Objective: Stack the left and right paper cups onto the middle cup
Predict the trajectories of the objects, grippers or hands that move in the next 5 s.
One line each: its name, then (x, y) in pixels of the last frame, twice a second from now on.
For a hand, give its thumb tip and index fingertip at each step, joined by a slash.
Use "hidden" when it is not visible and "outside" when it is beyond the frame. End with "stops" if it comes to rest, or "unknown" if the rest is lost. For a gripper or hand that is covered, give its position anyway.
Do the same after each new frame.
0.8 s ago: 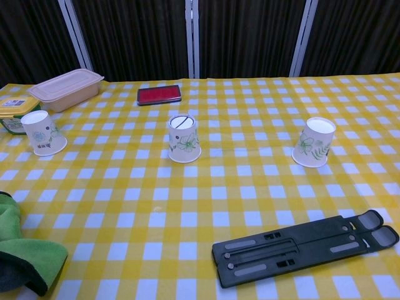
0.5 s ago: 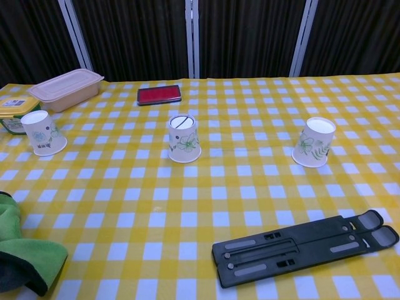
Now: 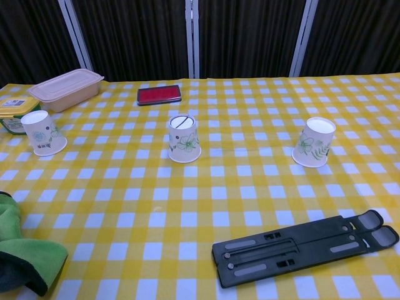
white paper cup with blue flower print: (44, 133) (44, 133) (44, 133) (44, 133) (52, 126) (108, 93) (166, 95) (178, 101) (181, 119) (184, 136) (184, 136)
left robot hand: outside outside outside (22, 136)/(45, 113) (41, 129)/(60, 111) (97, 97)/(115, 72) (155, 98)/(176, 75) (168, 105)/(189, 84) (144, 113)/(171, 75) (121, 119)/(153, 65) outside

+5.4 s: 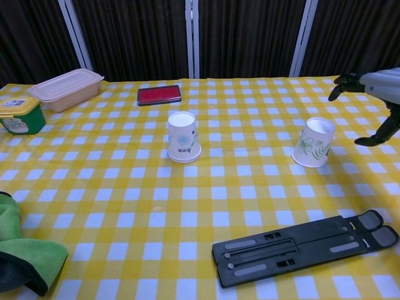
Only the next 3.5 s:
white paper cup with green leaf print: (314, 142) (314, 142) (311, 143) (248, 100) (199, 105) (187, 103) (184, 113) (183, 126)
right robot hand: (356, 142)/(330, 99) (336, 142)/(316, 110) (327, 140)/(316, 121) (266, 97)/(254, 74) (216, 103)/(204, 79) (202, 100)/(192, 77) (220, 106)/(204, 72) (244, 114)/(222, 66)

